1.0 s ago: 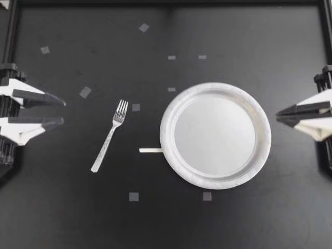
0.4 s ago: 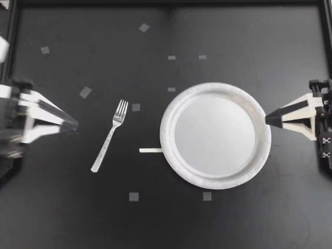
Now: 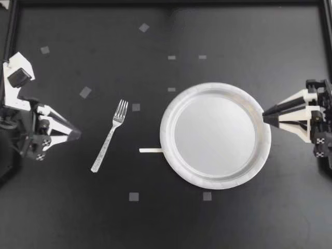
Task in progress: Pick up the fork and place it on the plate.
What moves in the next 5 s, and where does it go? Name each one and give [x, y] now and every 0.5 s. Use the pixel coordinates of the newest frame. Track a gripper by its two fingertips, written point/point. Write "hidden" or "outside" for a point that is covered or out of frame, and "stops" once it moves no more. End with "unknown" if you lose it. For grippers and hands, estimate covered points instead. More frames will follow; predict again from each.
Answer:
silver fork: [110, 134] [110, 134] [110, 134] [110, 134] [110, 134] [115, 131] [147, 112] [179, 94] [203, 88] [207, 92] [207, 94]
robot's left gripper: [77, 130]/[80, 138] [96, 130]/[106, 143] [105, 125]/[117, 138] [106, 126]/[117, 139] [106, 127]/[118, 140] [111, 133]/[112, 134] [156, 90]/[156, 91] [186, 69]/[186, 70] [201, 92]/[201, 93] [203, 94]/[203, 95] [204, 95]/[204, 96]
robot's right gripper: [267, 122]/[267, 110] [266, 120]/[267, 107] [267, 123]/[268, 110] [270, 125]/[270, 112] [271, 124]/[270, 112] [272, 124]/[272, 111] [271, 119]/[270, 103] [245, 127]/[243, 95] [213, 129]/[213, 99] [206, 136]/[205, 106] [201, 134]/[200, 112]

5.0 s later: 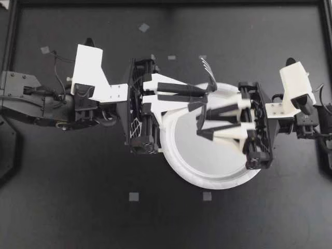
silver fork: [207, 94] [207, 93] [196, 96] [241, 108] [258, 146] [258, 134] [260, 124] [258, 122] [252, 126] [246, 129] [246, 129]
robot's left gripper: [204, 95]/[204, 96] [203, 95]/[203, 98] [190, 81]/[191, 126] [155, 94]/[154, 135] [153, 99]/[153, 139] [150, 102]/[150, 141] [147, 103]/[147, 143] [147, 103]/[147, 143] [146, 103]/[146, 143] [145, 104]/[145, 144] [144, 103]/[144, 142]
robot's right gripper: [201, 134]/[200, 112] [201, 125]/[201, 121] [219, 123]/[219, 119] [271, 138]/[272, 136] [294, 170]/[296, 167] [288, 161]/[290, 159] [292, 140]/[295, 138] [284, 146]/[286, 143] [279, 148]/[281, 145] [276, 156]/[287, 143] [260, 157]/[273, 142]

